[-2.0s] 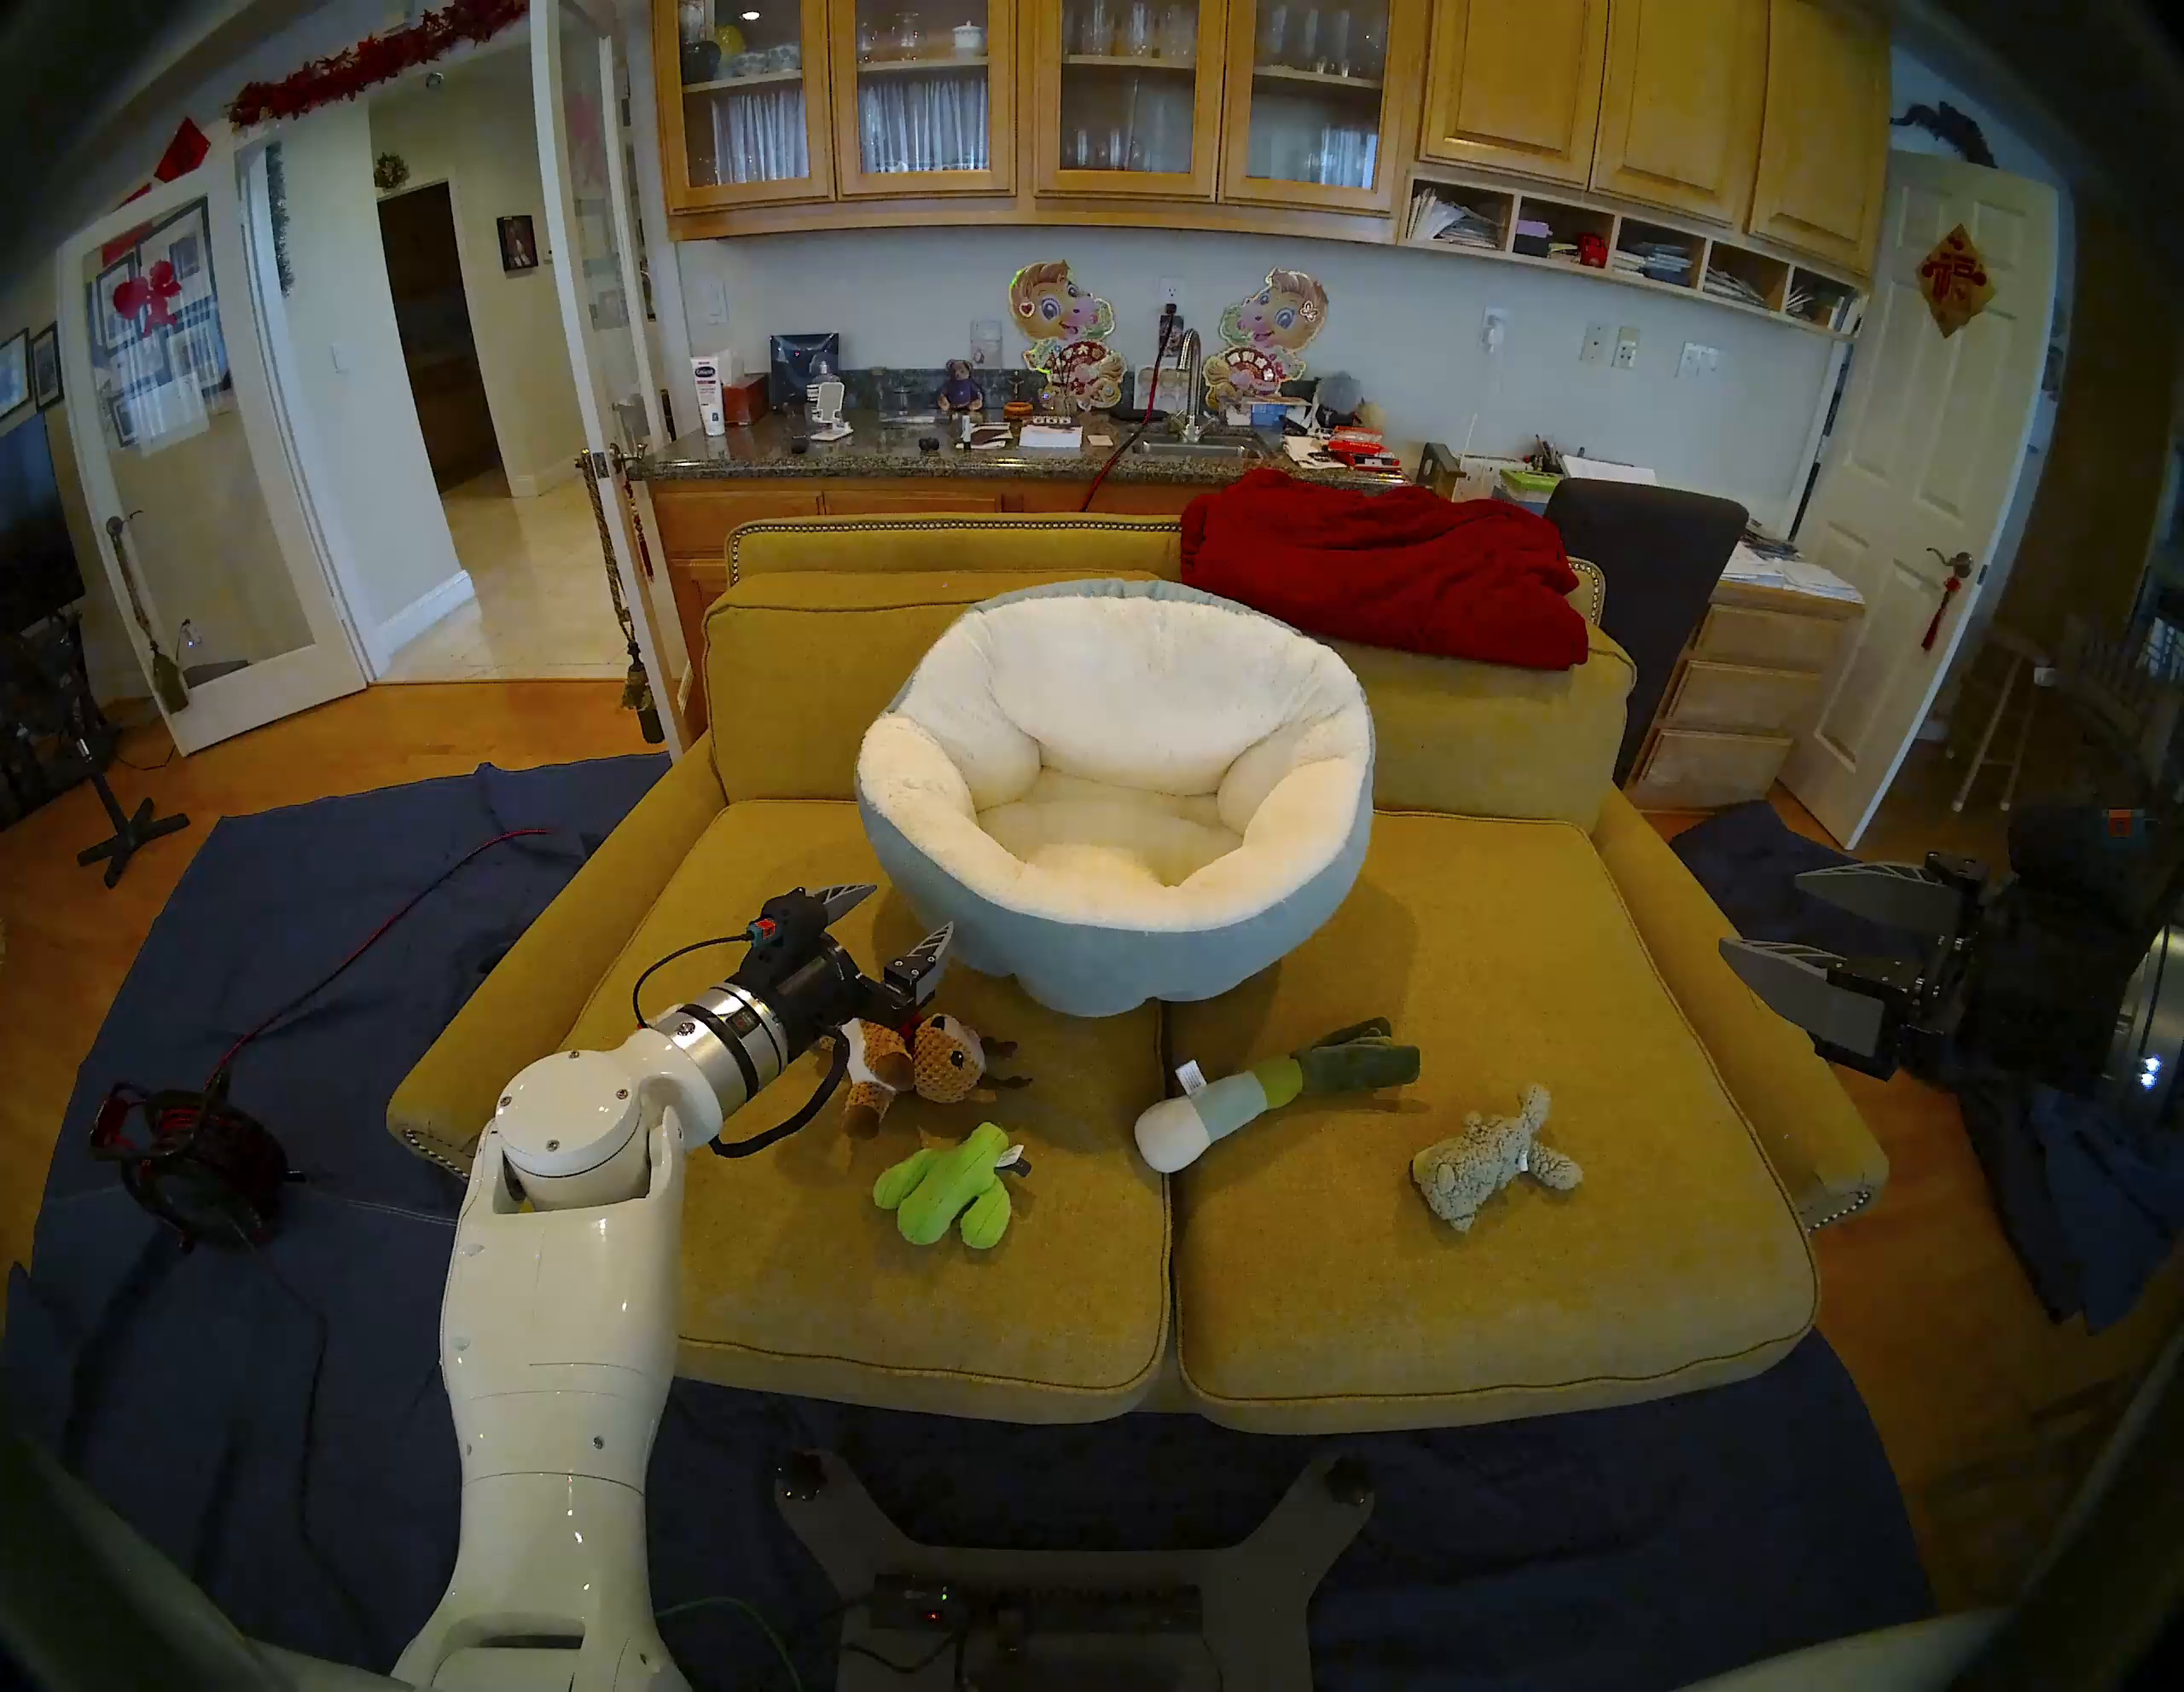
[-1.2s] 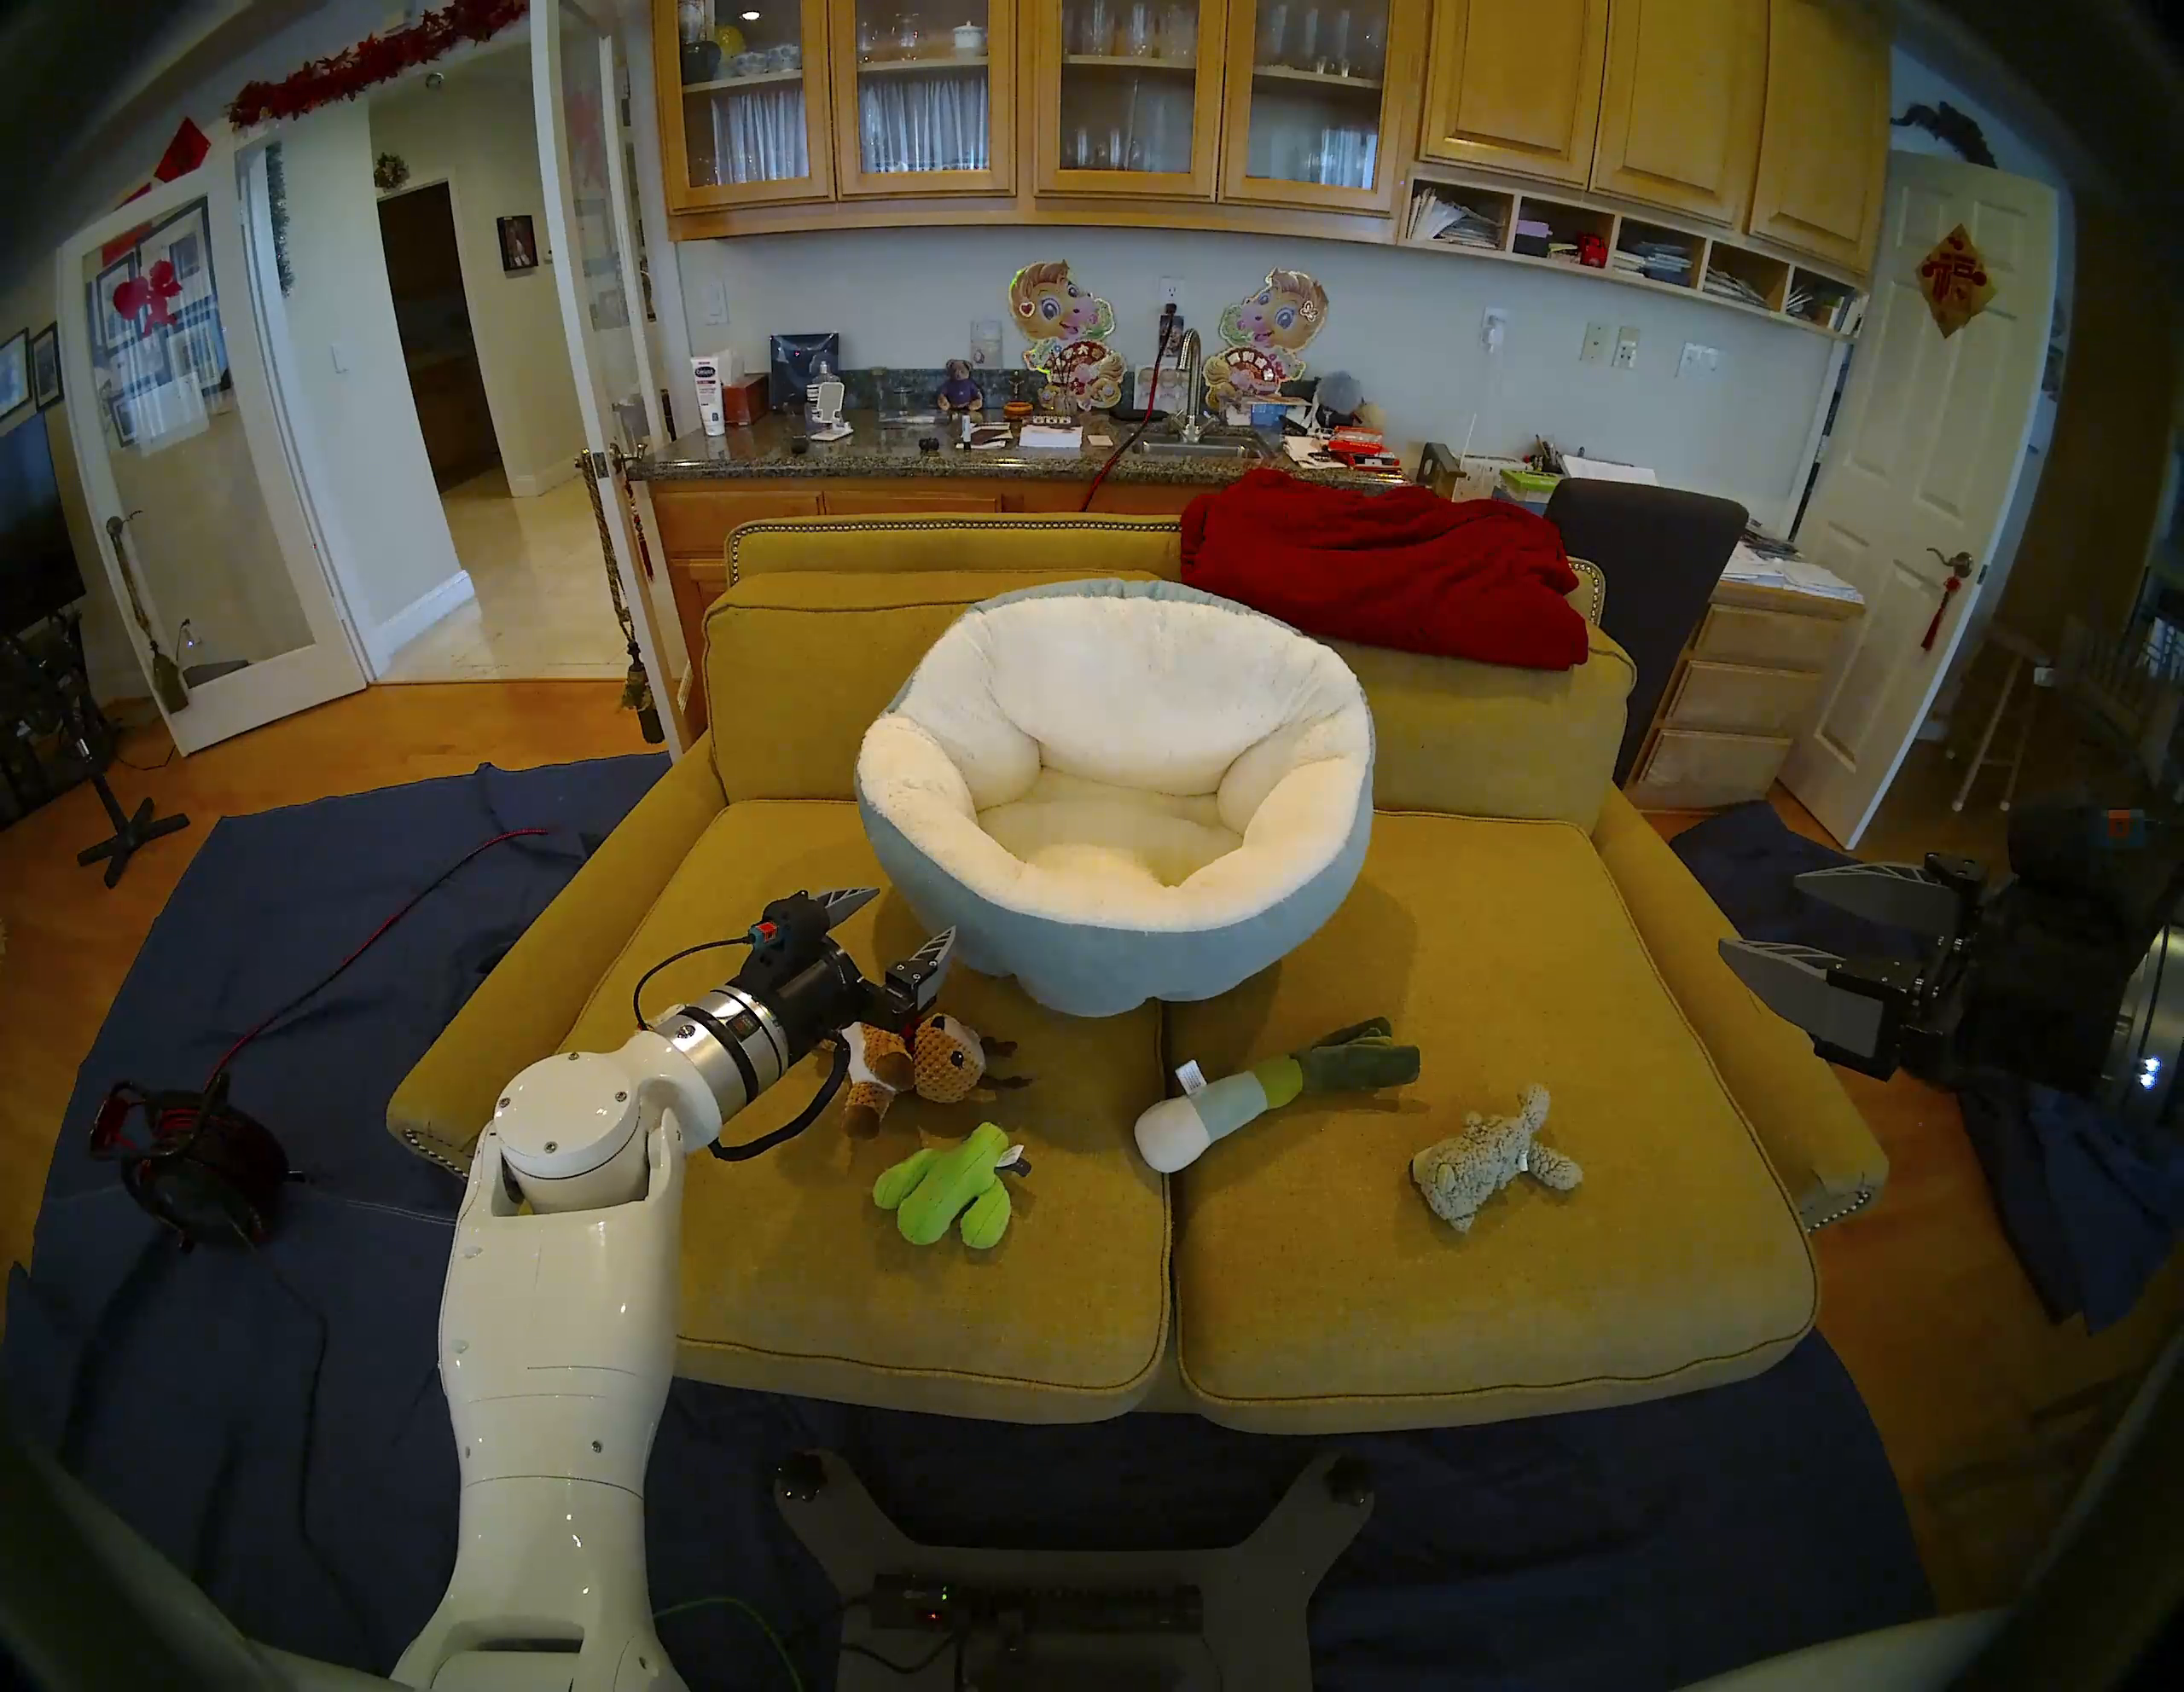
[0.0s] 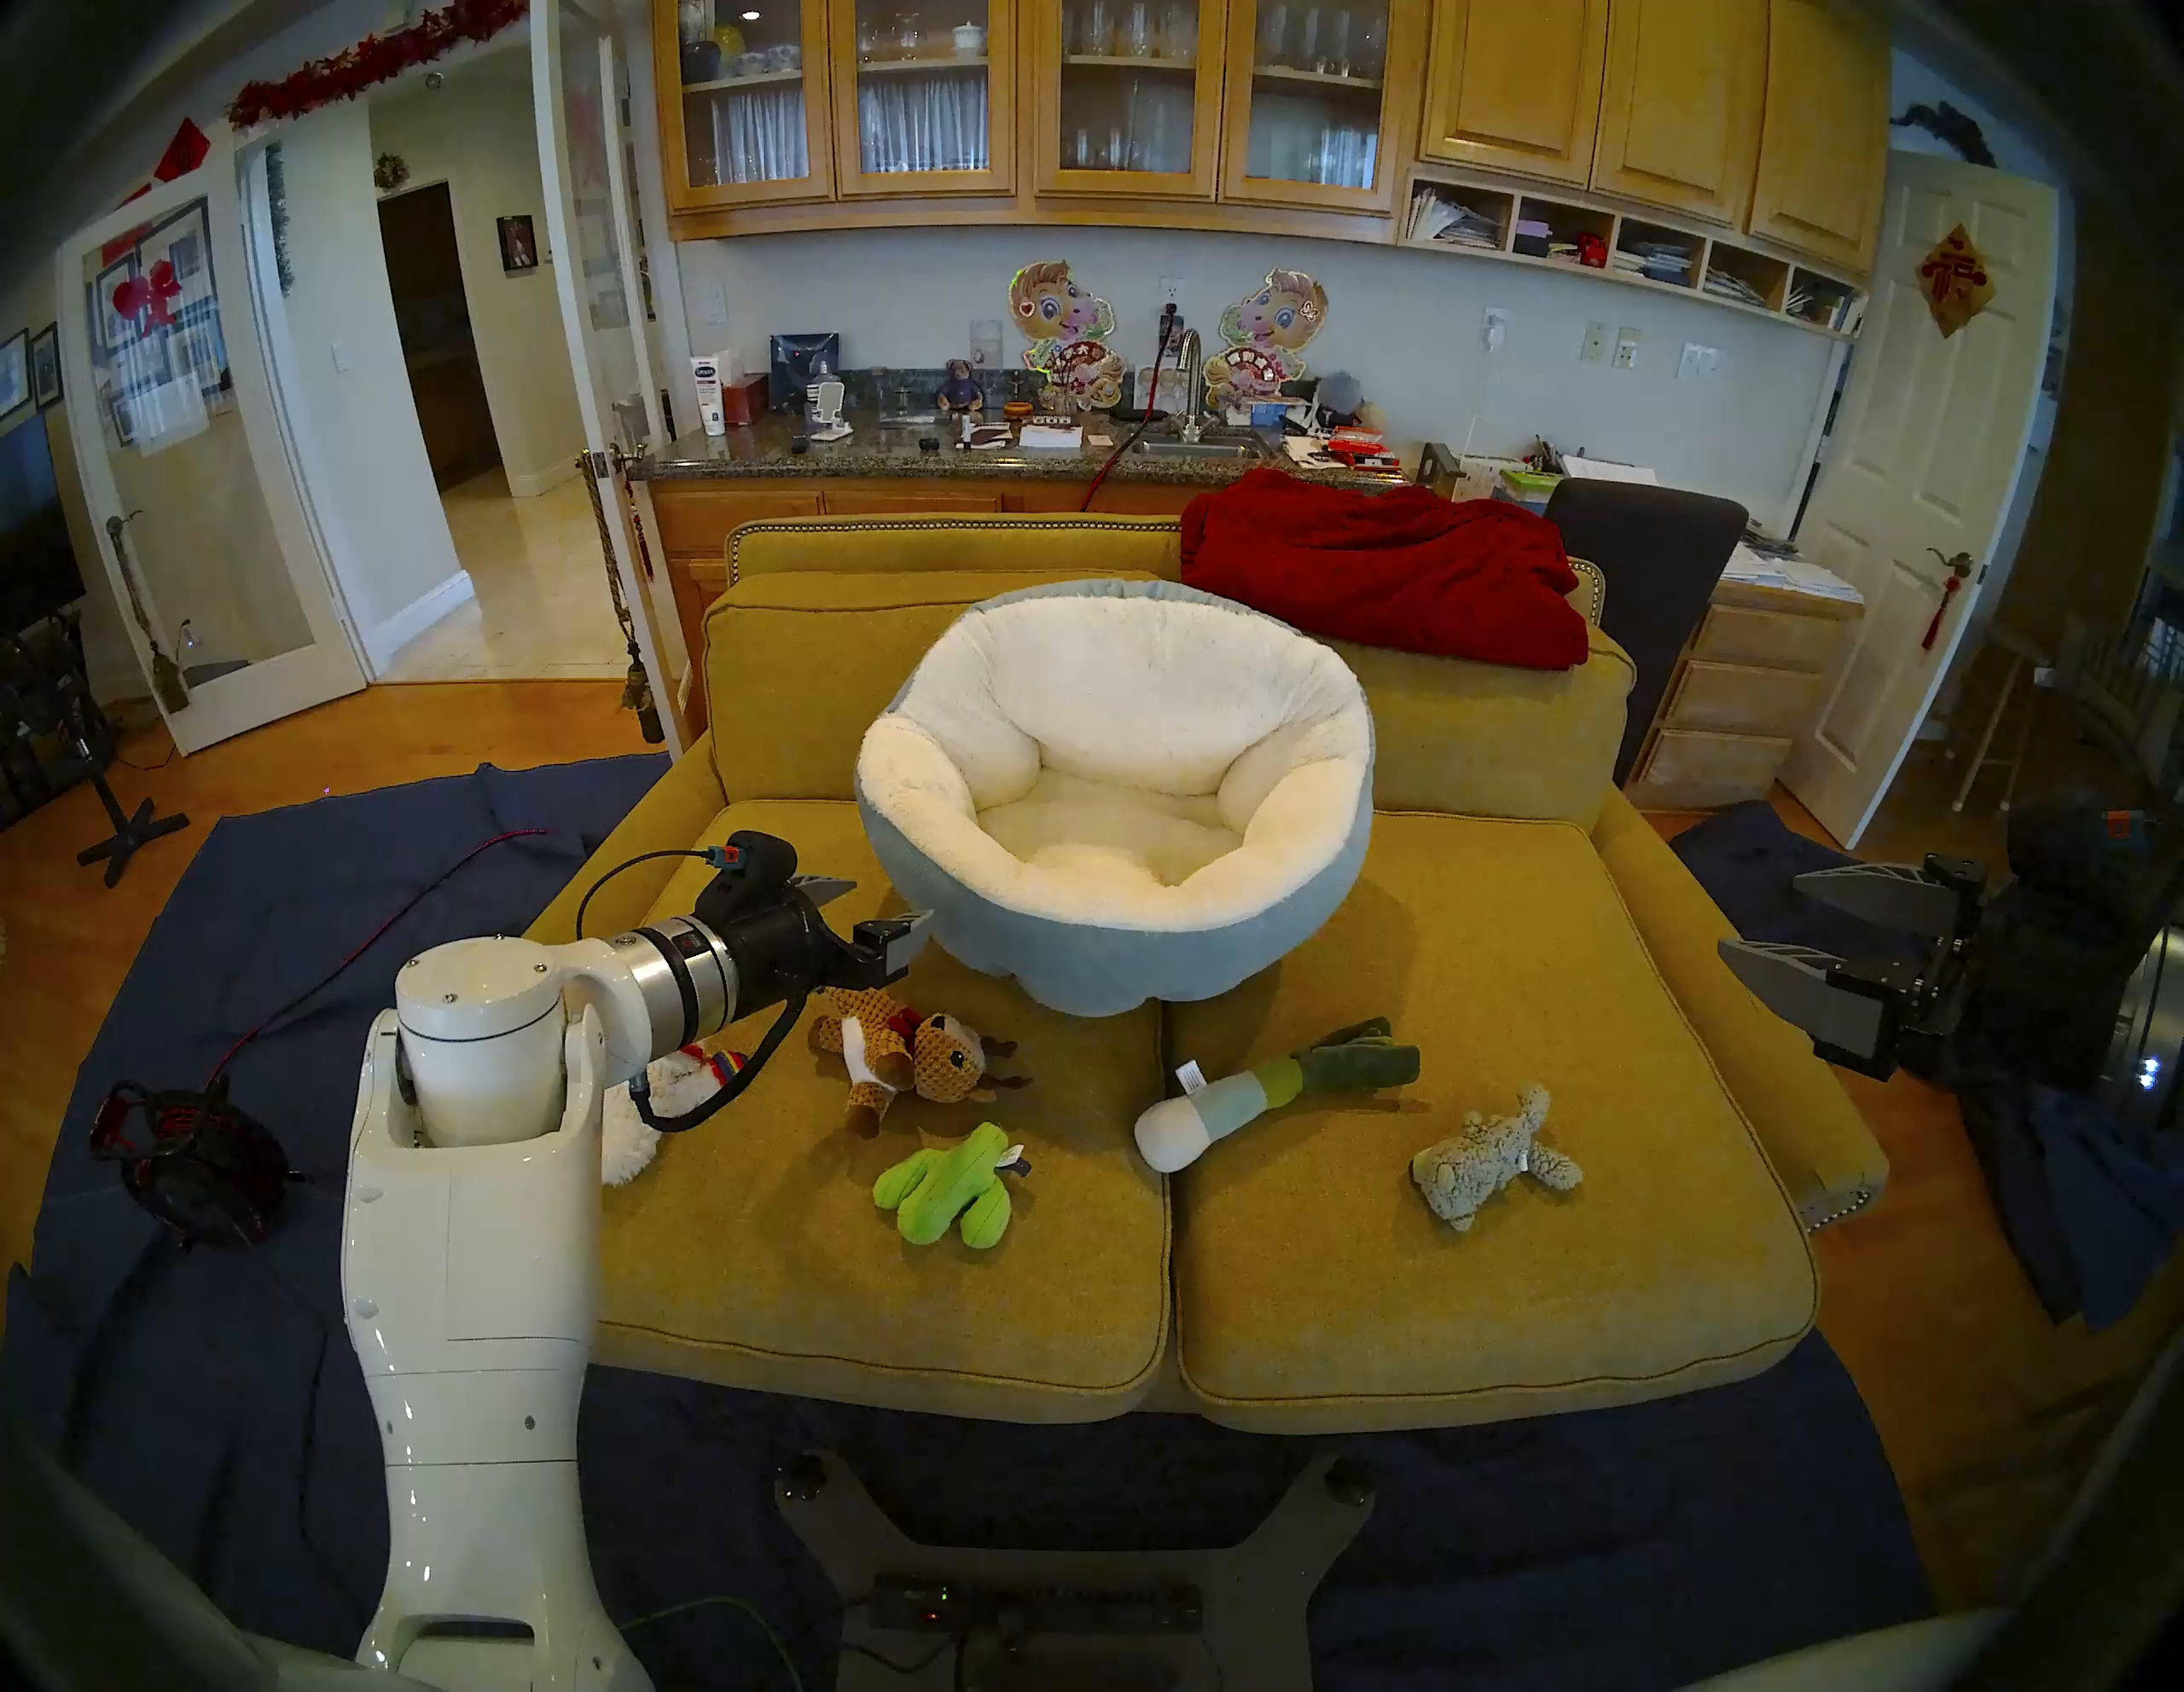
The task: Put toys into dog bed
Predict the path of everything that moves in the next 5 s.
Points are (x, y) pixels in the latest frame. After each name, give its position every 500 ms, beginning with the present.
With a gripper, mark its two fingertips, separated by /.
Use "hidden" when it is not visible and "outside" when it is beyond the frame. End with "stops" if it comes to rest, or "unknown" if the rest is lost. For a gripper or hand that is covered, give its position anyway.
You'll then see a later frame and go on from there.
brown reindeer plush toy: (904, 1051) (904, 1051) (904, 1051) (905, 1050) (906, 1049) (907, 1048) (911, 1044) (928, 1054) (945, 1064) (933, 1042) (893, 961)
robot's left gripper: (818, 898)/(895, 930) (835, 947)/(909, 972) (810, 977)/(886, 999) (797, 997)/(873, 1015) (800, 1028)/(877, 1037) (797, 1043)/(873, 1047) (815, 1044)/(891, 1051) (851, 1021)/(921, 1027) (870, 1036)/(920, 1043) (881, 1030)/(884, 1031) (823, 949)/(826, 949)

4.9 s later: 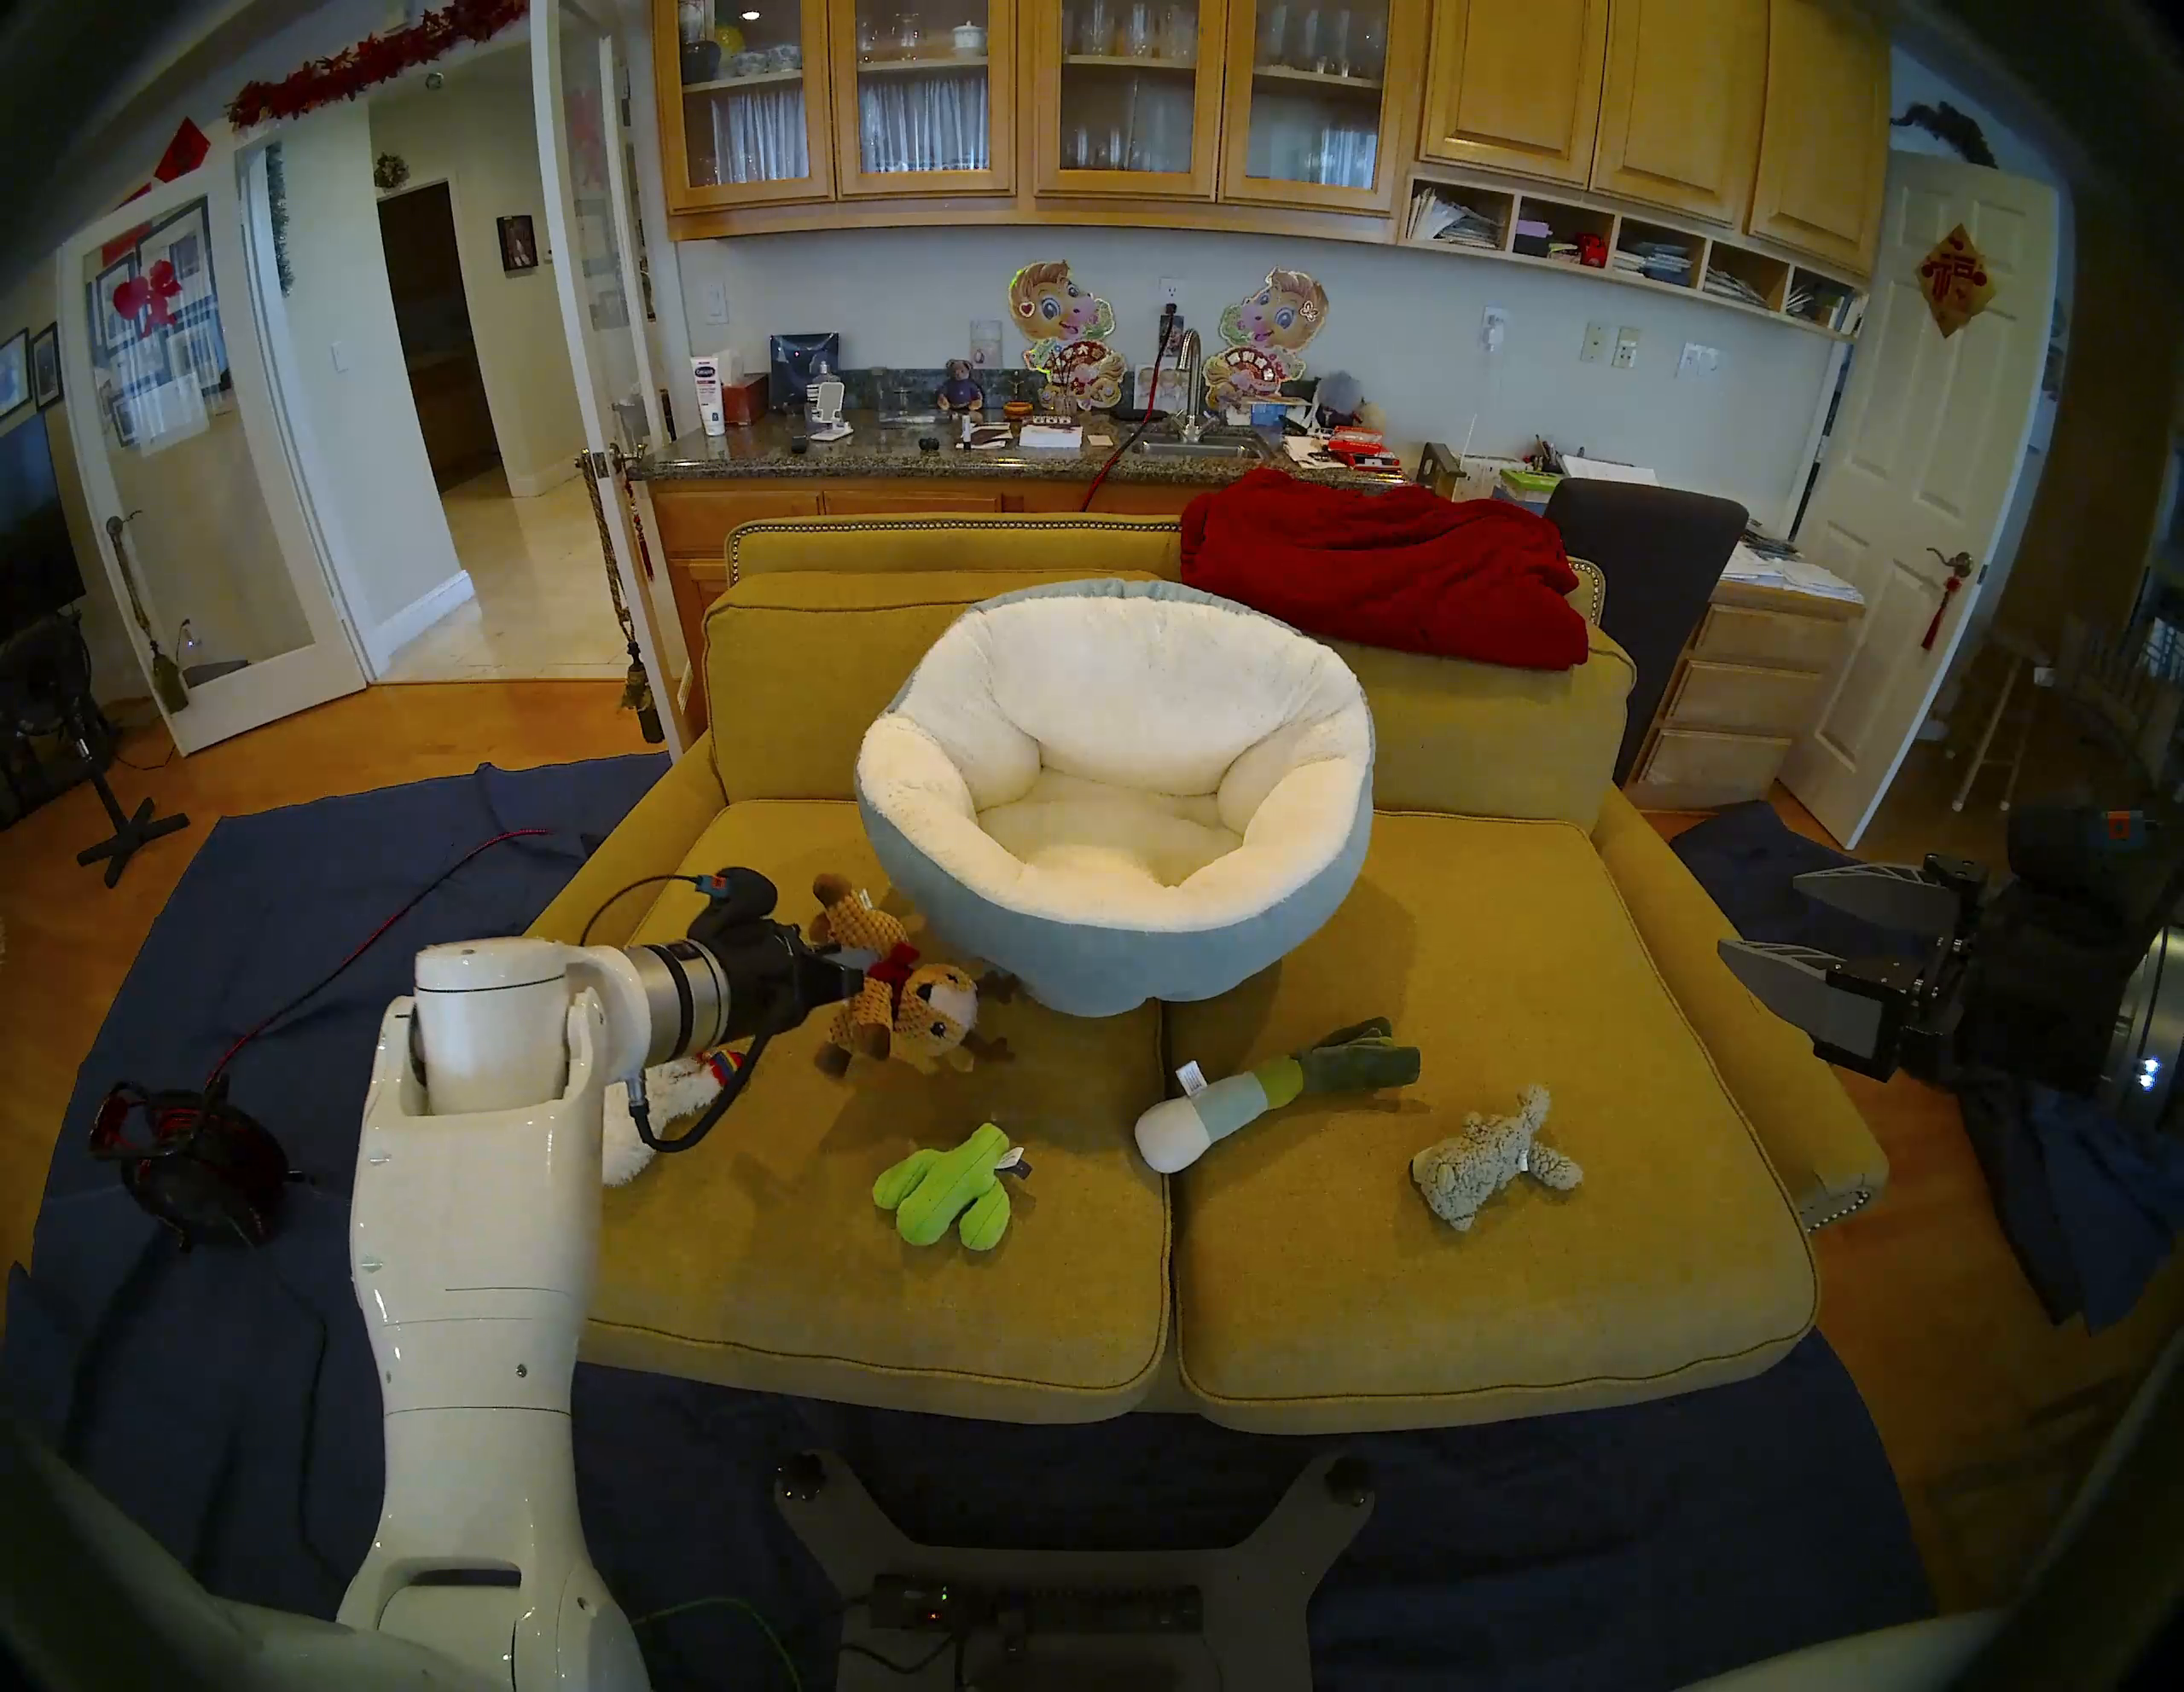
brown reindeer plush toy: (897, 982) (874, 873) (963, 811) (1017, 769) (1015, 753) (1010, 733) (1005, 714) (1005, 724) (1007, 753) (1009, 783) (1010, 795)
robot's left gripper: (836, 967)/(839, 967) (802, 859)/(805, 859) (907, 752)/(910, 753) (970, 748)/(973, 748) (960, 732)/(963, 732) (954, 731)/(957, 731) (962, 706)/(965, 706) (962, 692)/(965, 692) (943, 681)/(1022, 683) (962, 633)/(1037, 643) (930, 661)/(1001, 680)

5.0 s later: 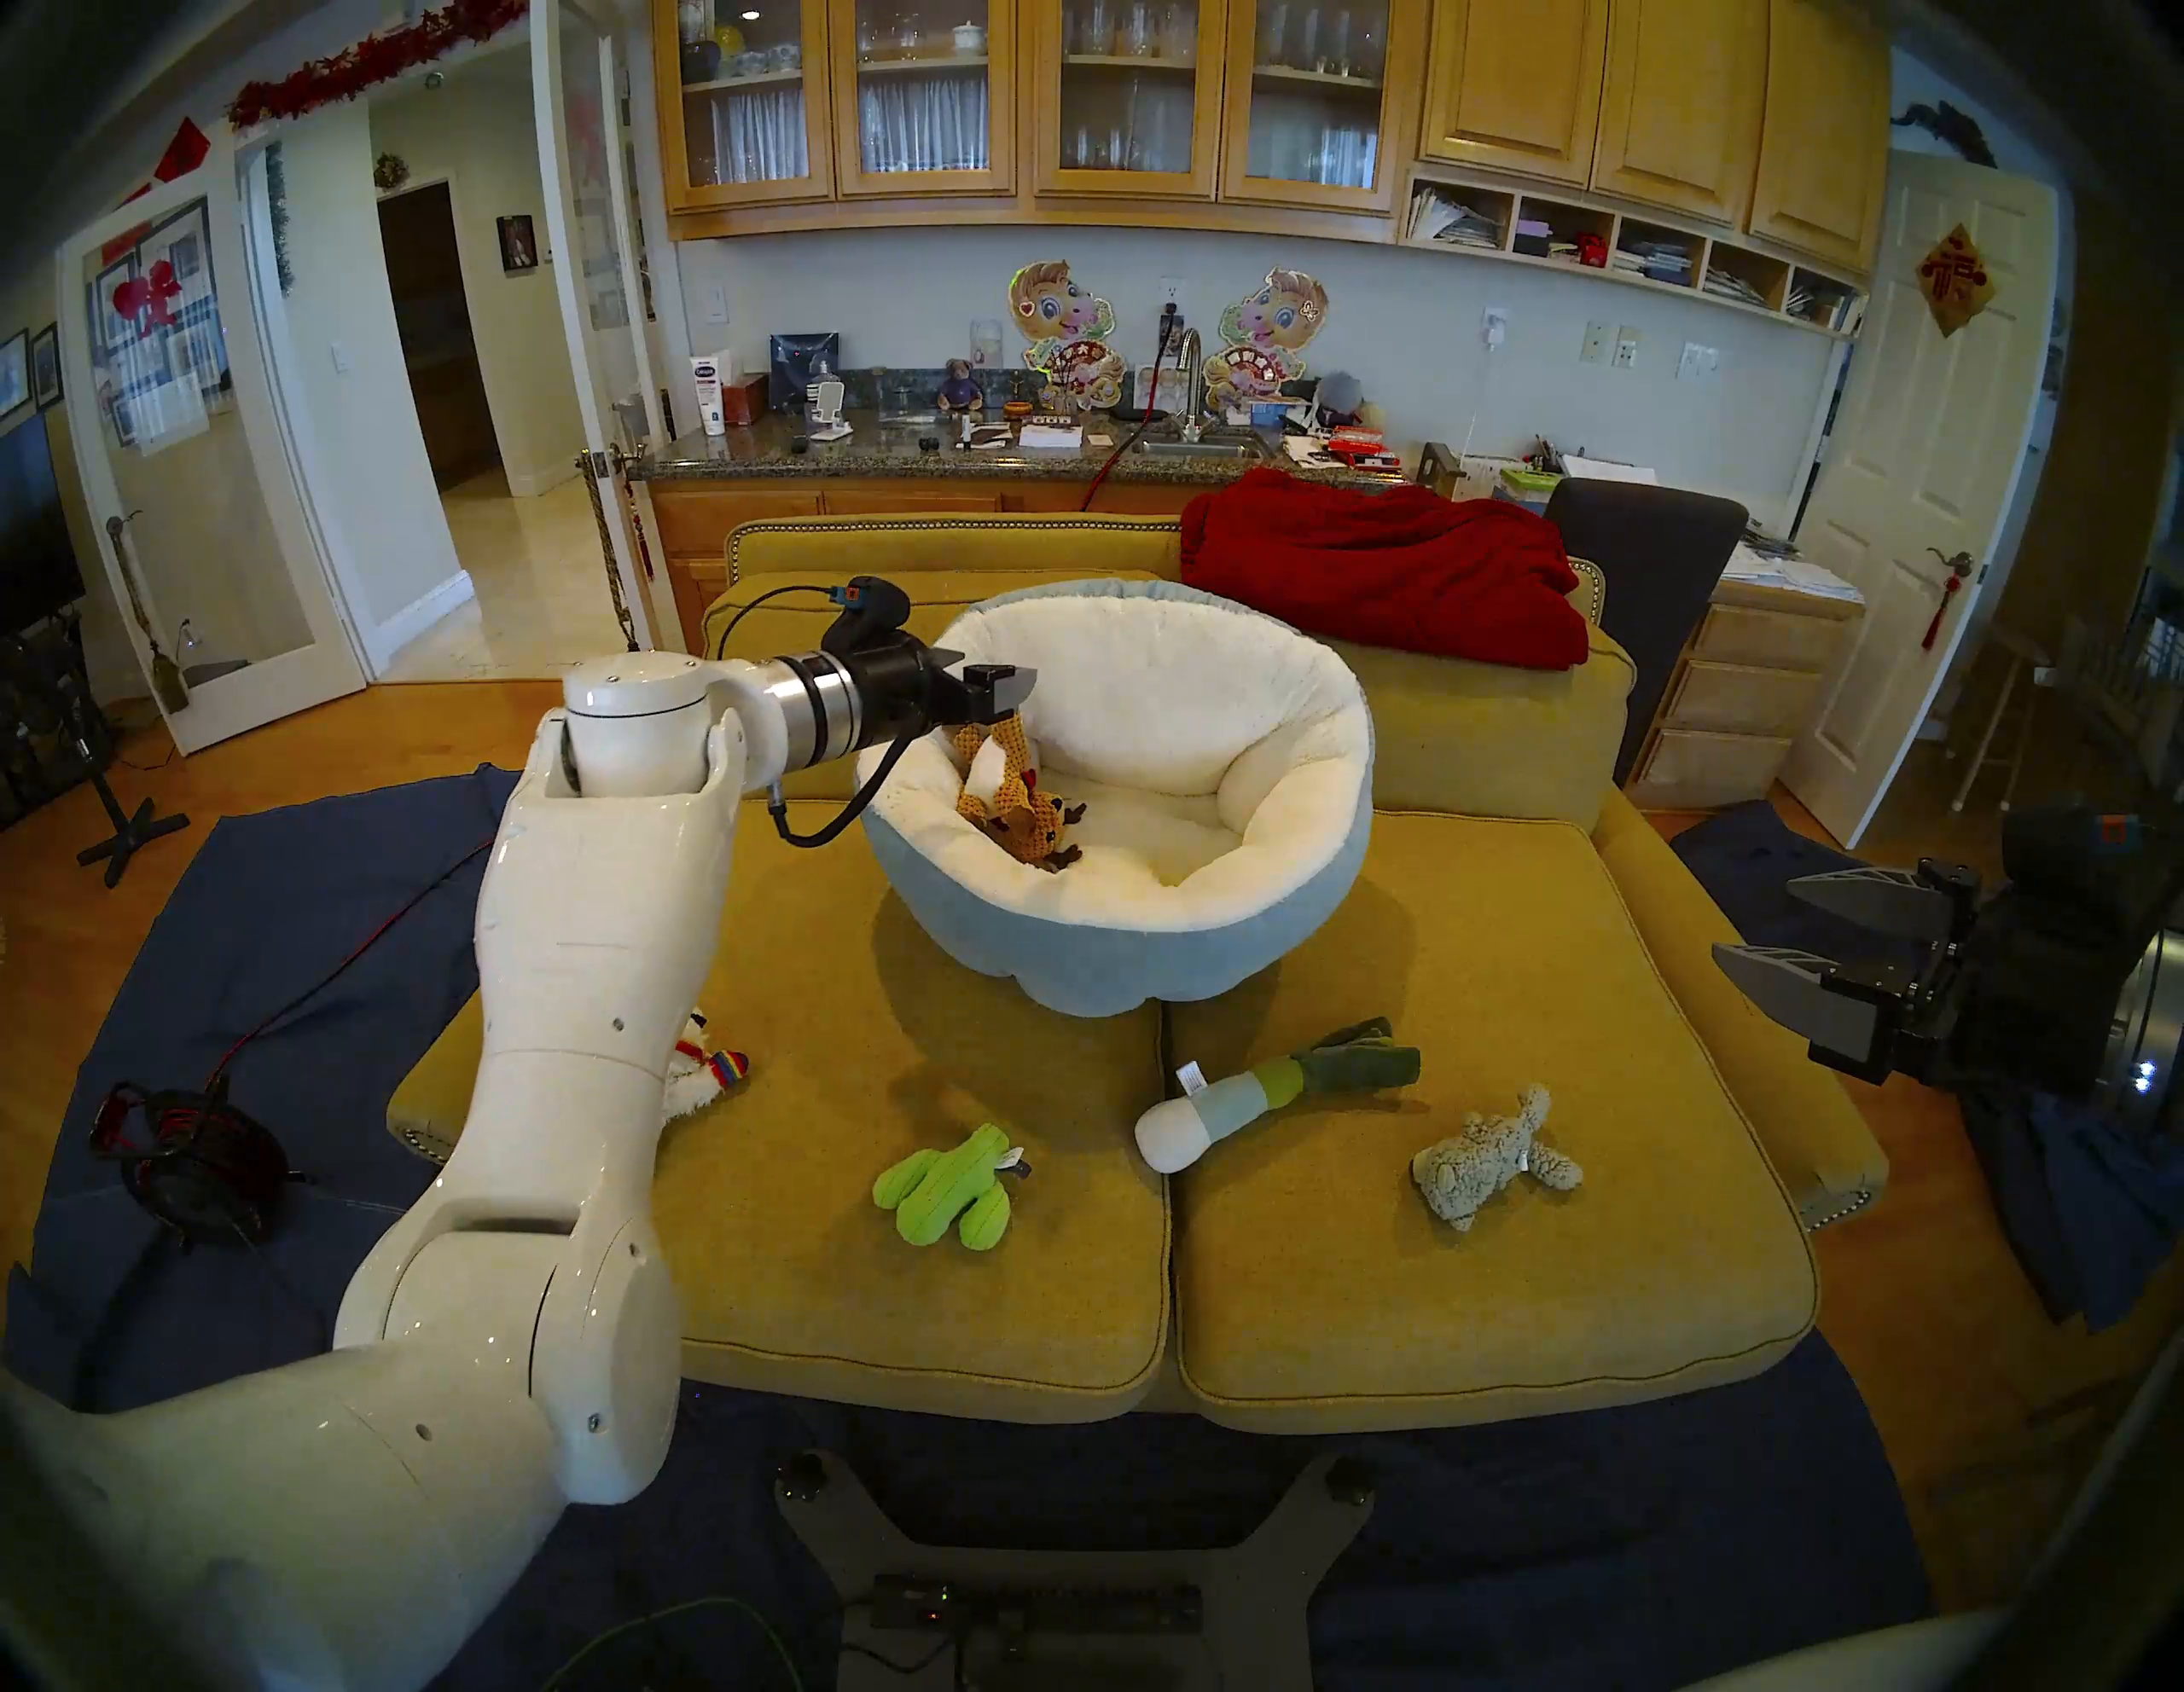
robot's left gripper: (930, 661)/(1001, 680) (839, 679)/(910, 702) (771, 780)/(839, 807) (632, 864)/(704, 890) (597, 964)/(678, 1002) (609, 1007)/(691, 1044) (578, 1001)/(661, 1040) (568, 1039)/(648, 1073) (569, 1045)/(647, 1078) (587, 1069)/(663, 1102) (577, 1072)/(653, 1105)

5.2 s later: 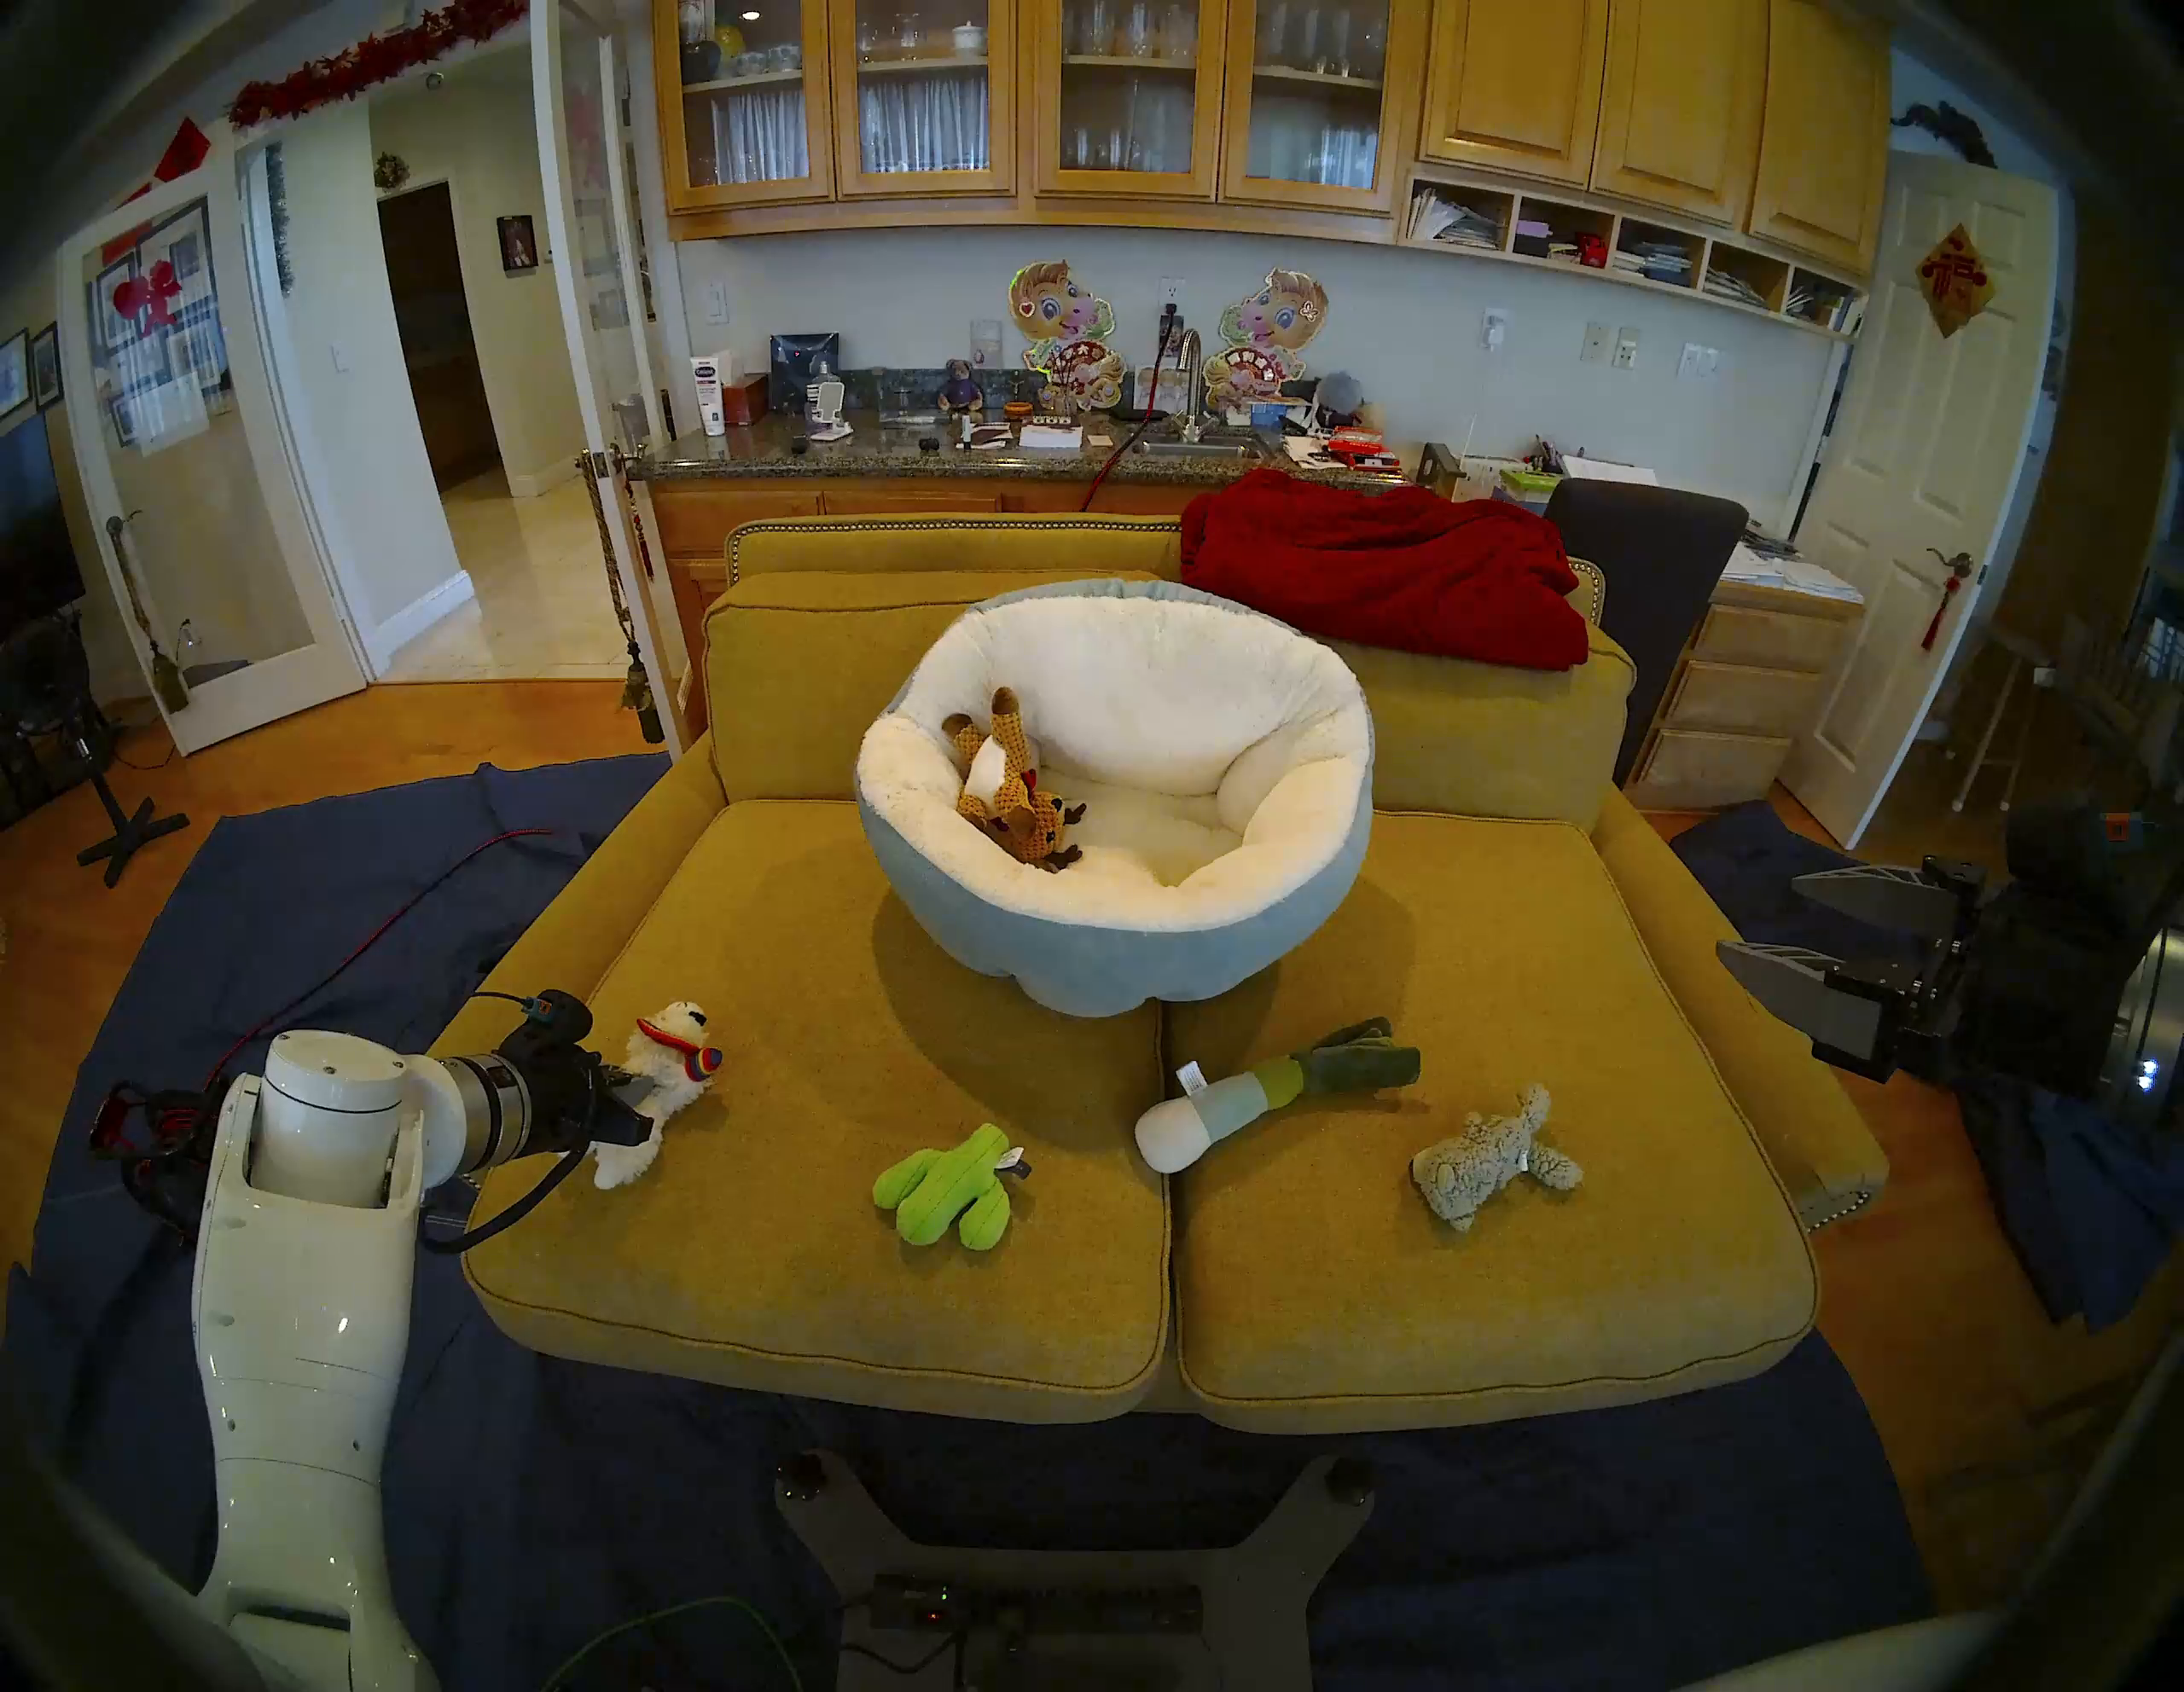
white lamb plush toy: (645, 1092) (659, 1017) (713, 872) (843, 806) (945, 778) (975, 760) (982, 727) (983, 712) (1003, 707) (1022, 702) (1033, 702)
robot's left gripper: (614, 1085)/(618, 1087) (625, 1009)/(628, 1011) (676, 863)/(678, 865) (811, 806)/(813, 808) (913, 791)/(916, 793) (945, 767)/(948, 769) (952, 731)/(954, 733) (954, 720)/(957, 722) (999, 729)/(1002, 730) (1022, 710)/(1025, 712) (1010, 705)/(1013, 707)

